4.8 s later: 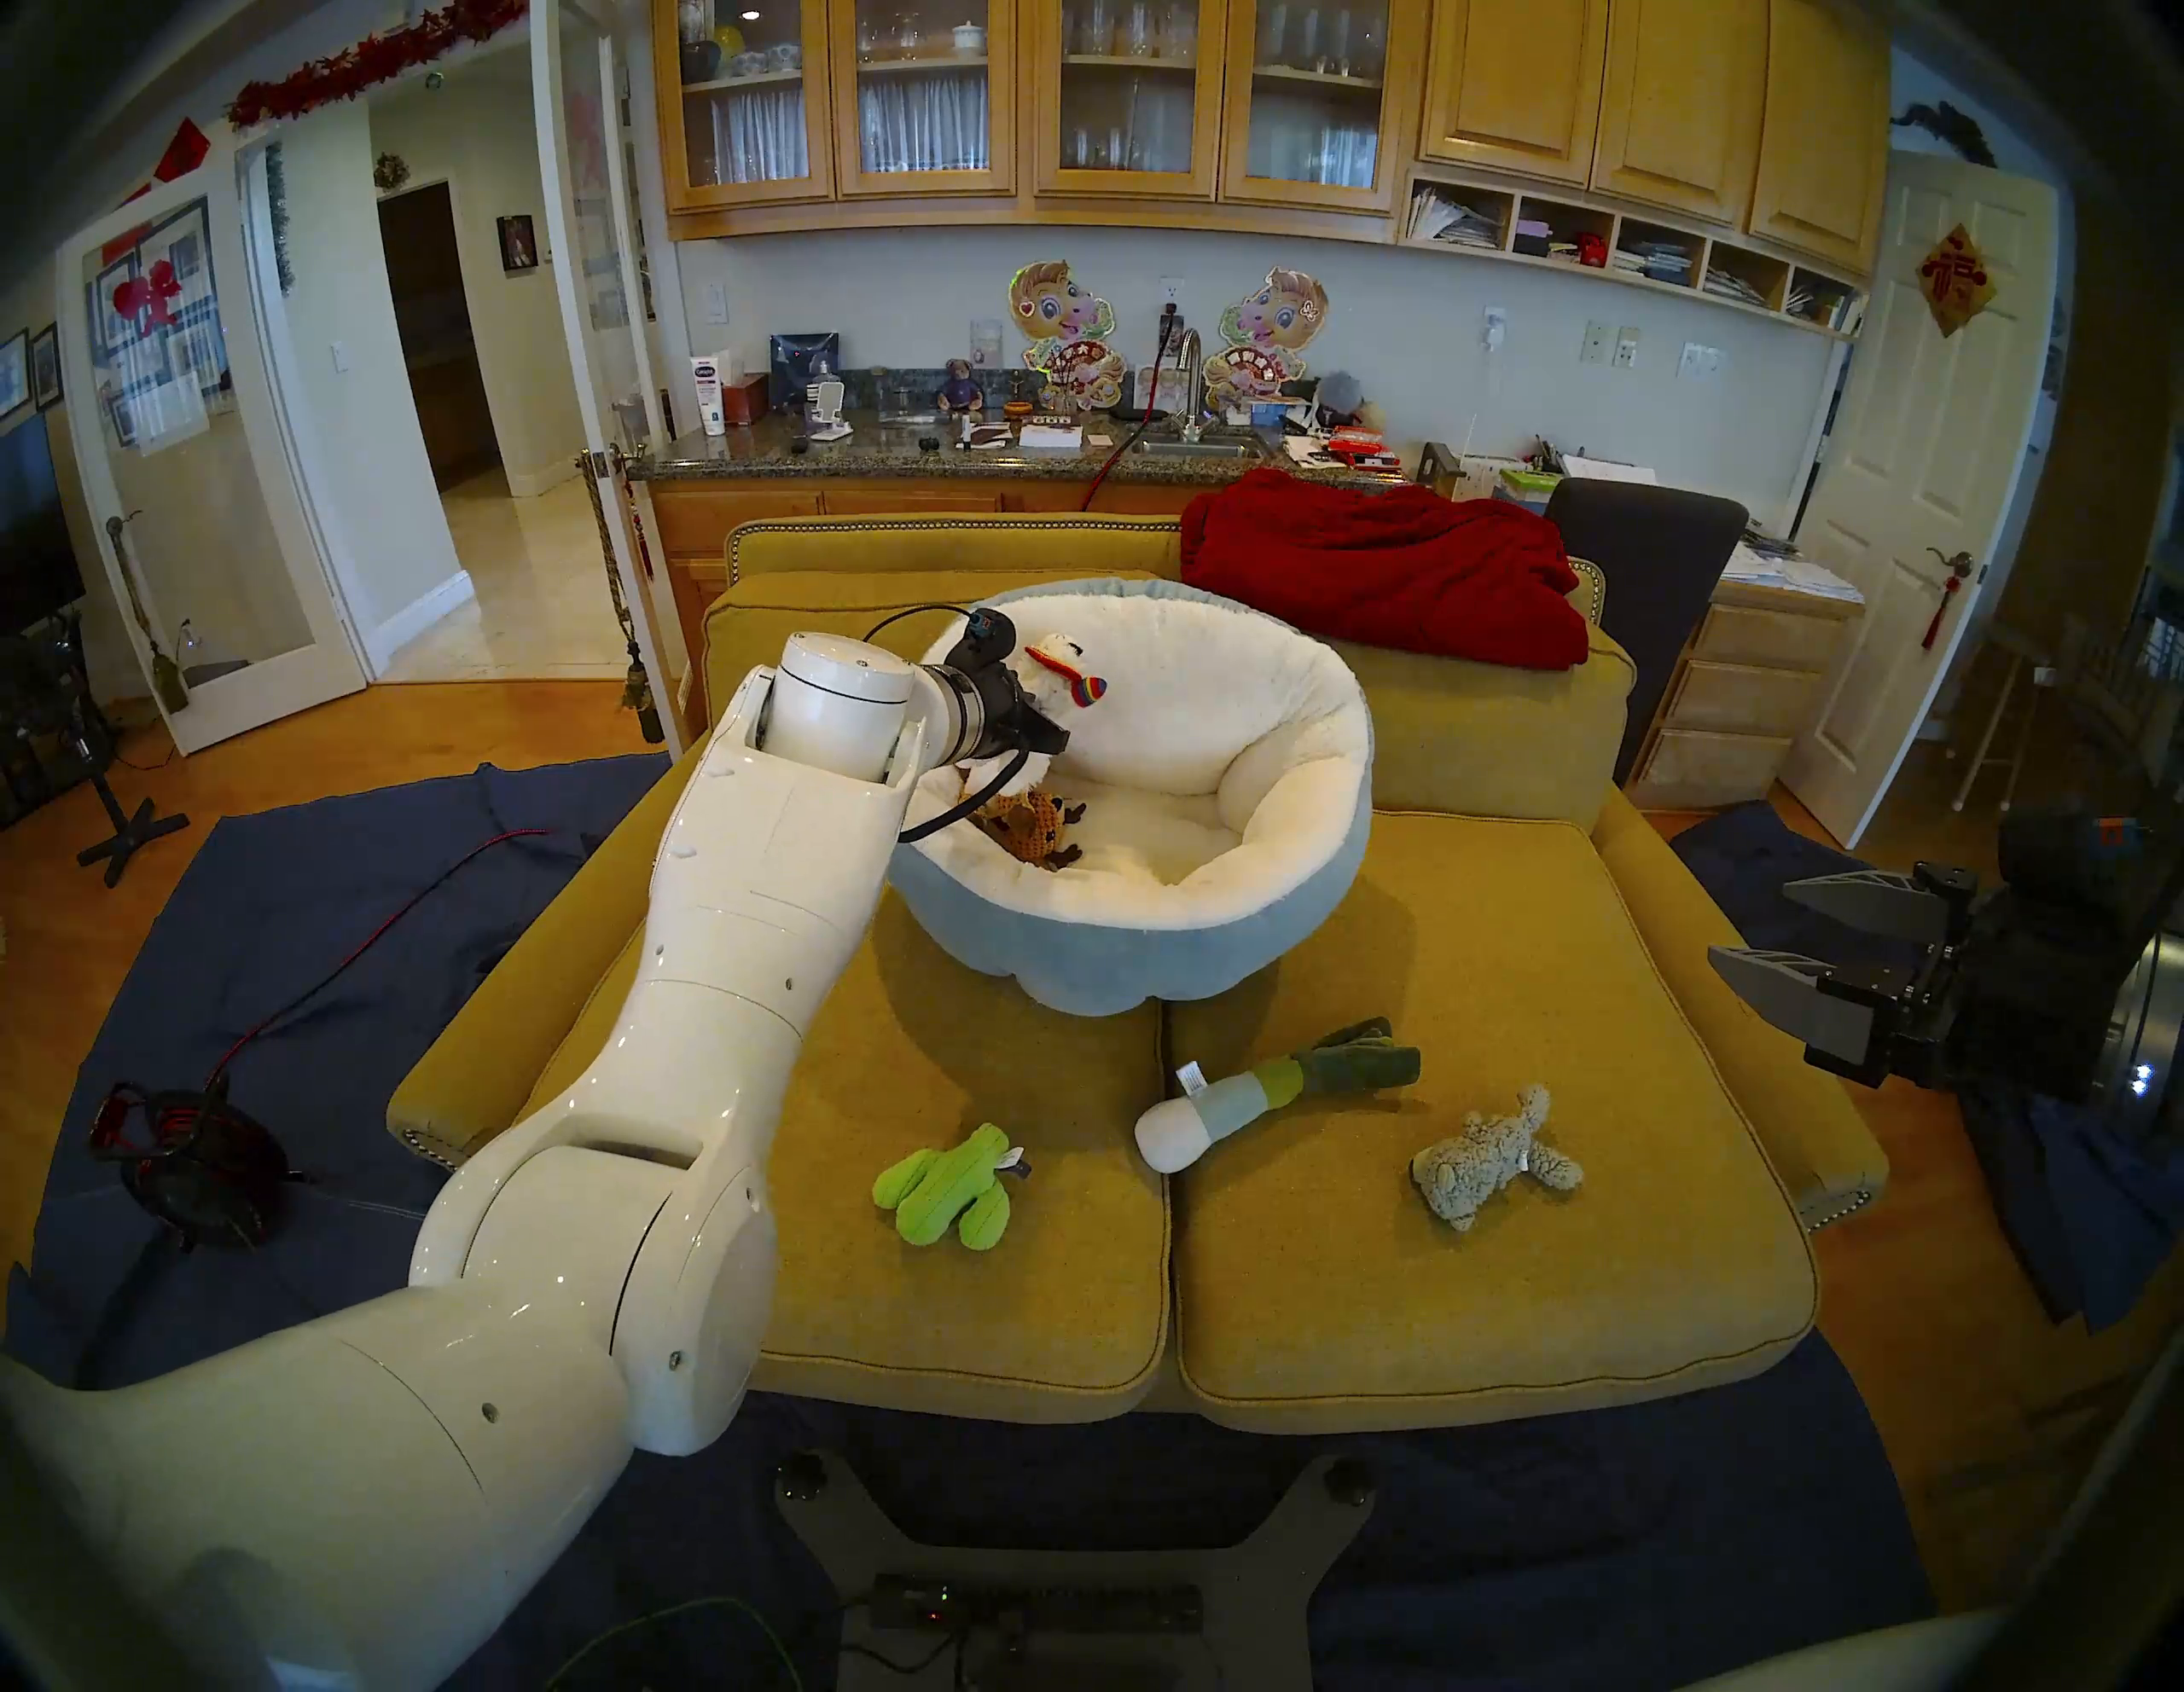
white lamb plush toy: (1034, 699) (1031, 706) (1039, 723) (1087, 732) (1102, 774) stops
robot's left gripper: (1015, 702)/(1018, 704) (1010, 706)/(1013, 707) (992, 702)/(1027, 714) (989, 642)/(1065, 663) (1016, 574)/(1089, 588) (1033, 568)/(1098, 587) (995, 559)/(1053, 583) (902, 600)/(965, 627) (896, 613)/(957, 644) stops

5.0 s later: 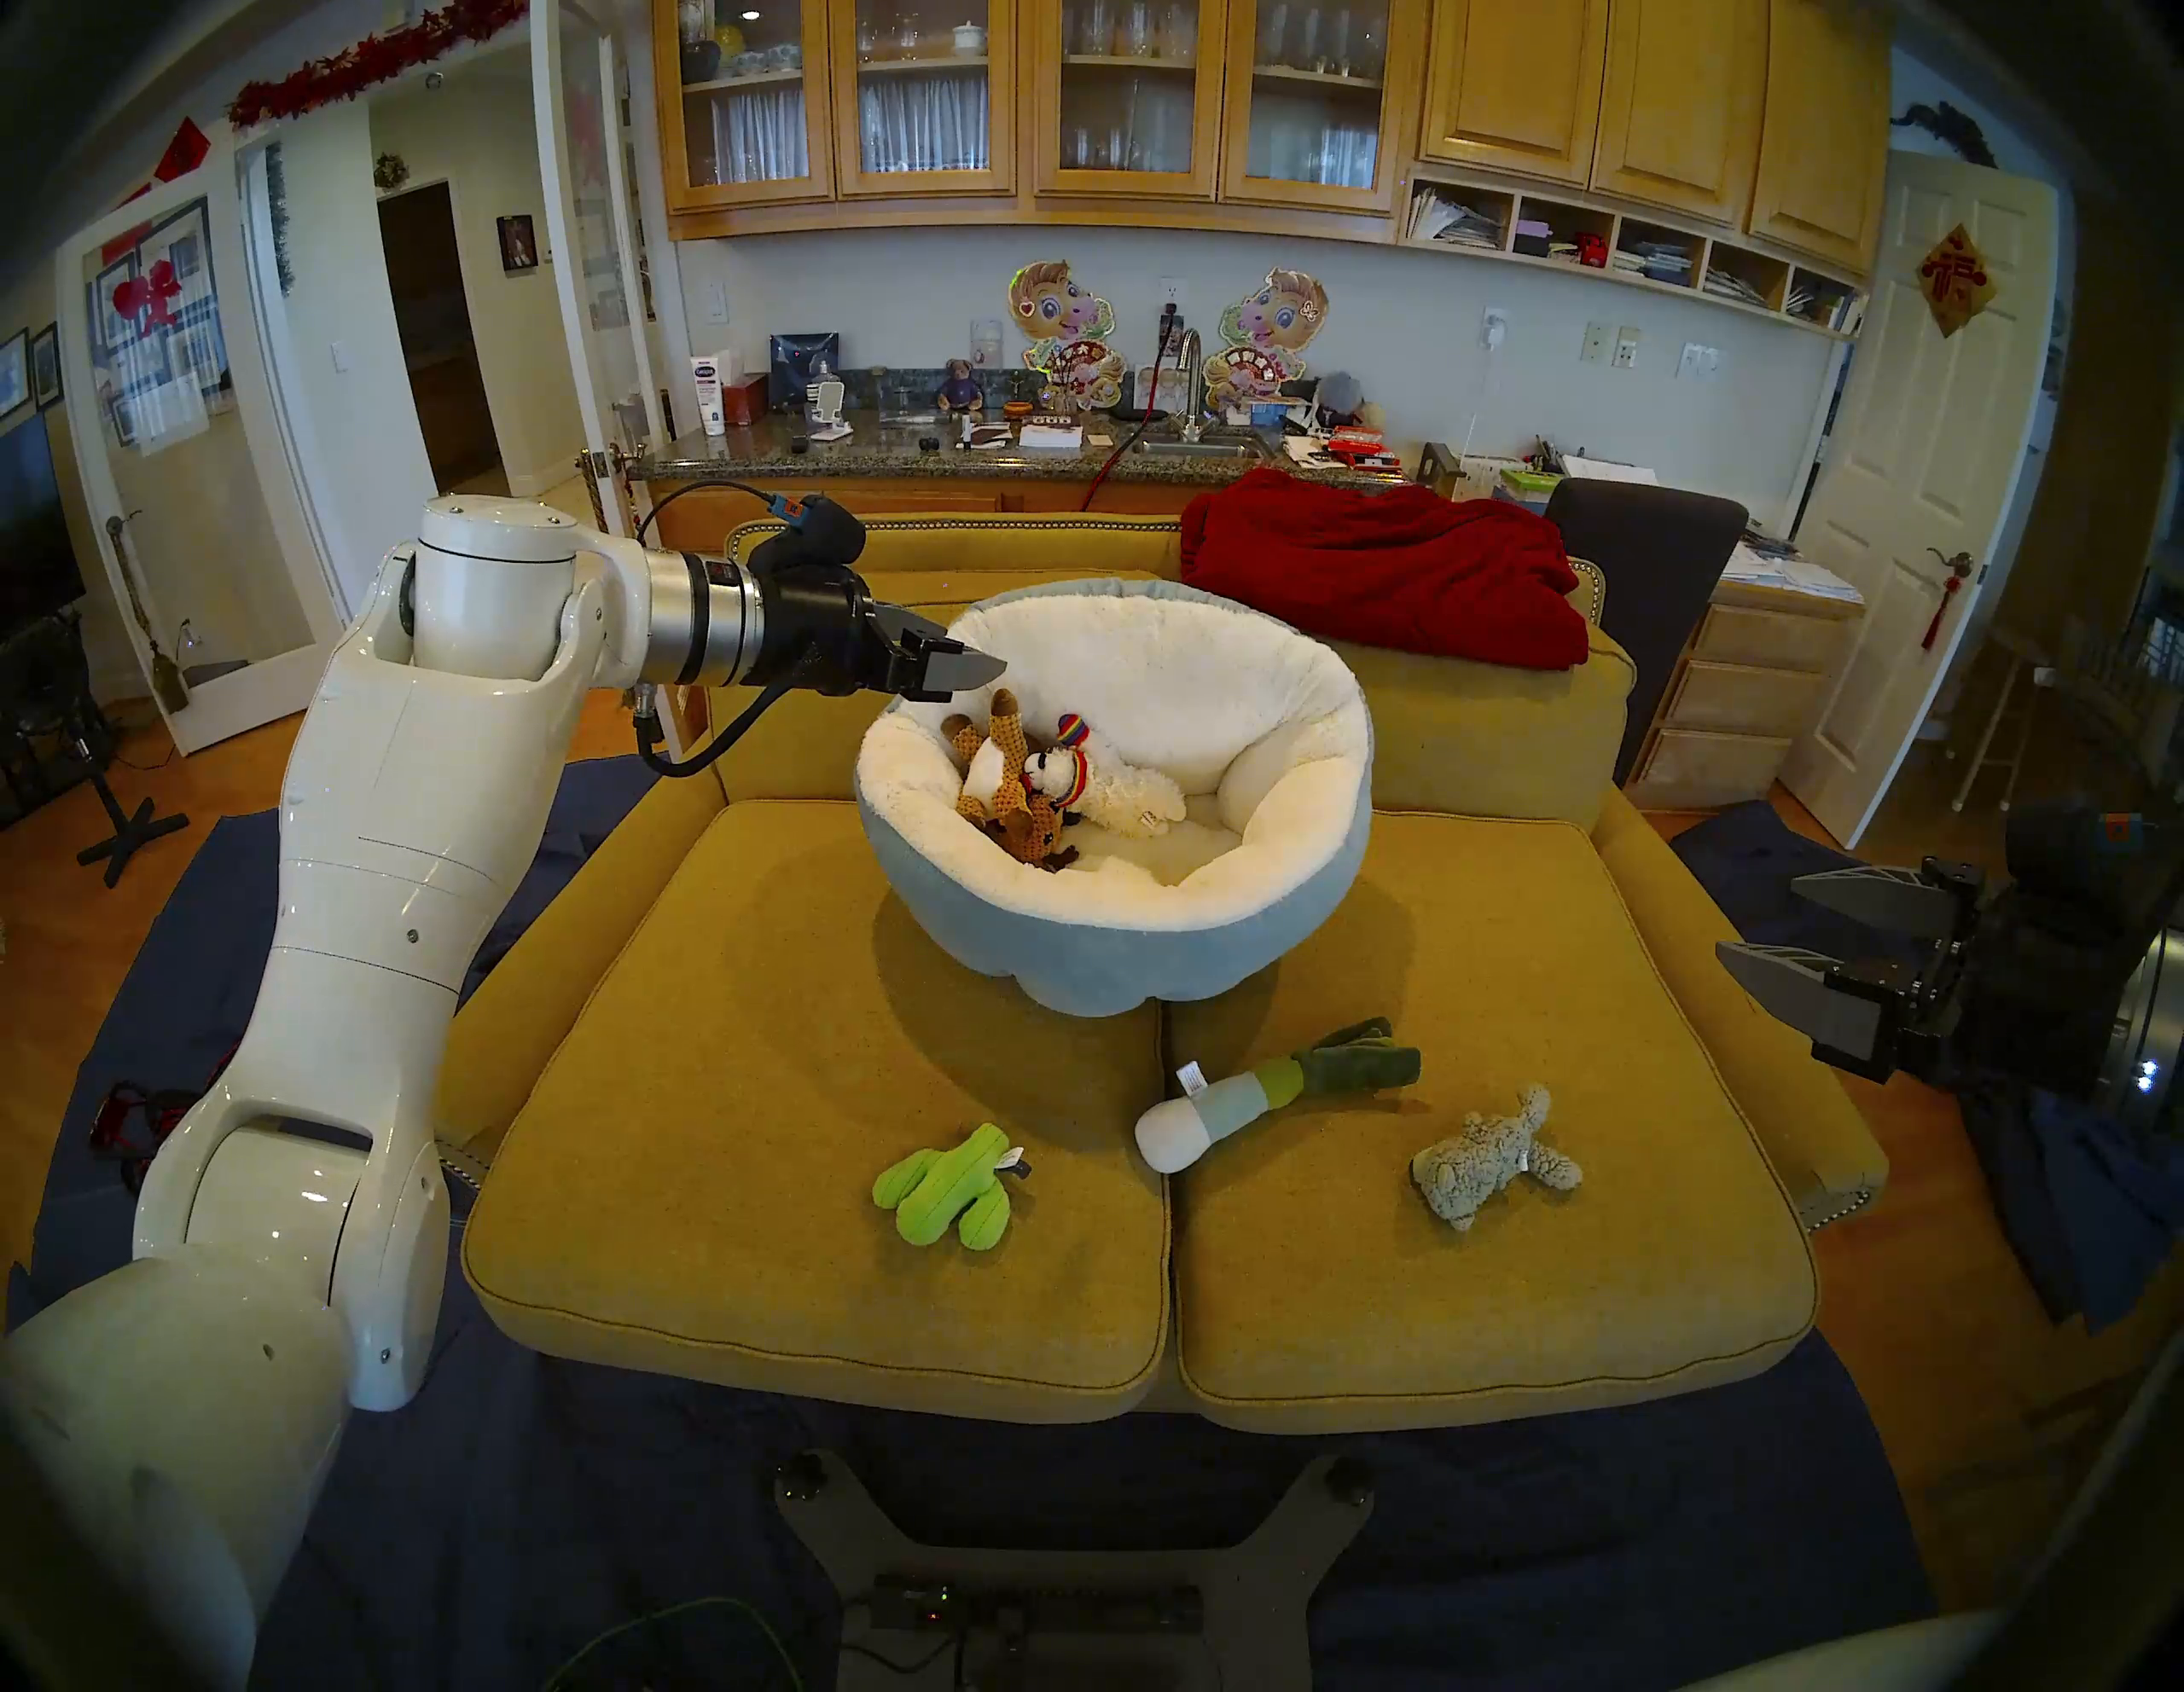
robot's left gripper: (899, 624)/(955, 660) (894, 620)/(952, 655) (903, 709)/(957, 746) (893, 865)/(940, 915) (917, 1000)/(957, 1072) (934, 1000)/(977, 1077) (912, 1043)/(951, 1127) (919, 1090)/(957, 1173) (926, 1099)/(965, 1180) (927, 1102)/(965, 1183) (925, 1119)/(961, 1201)

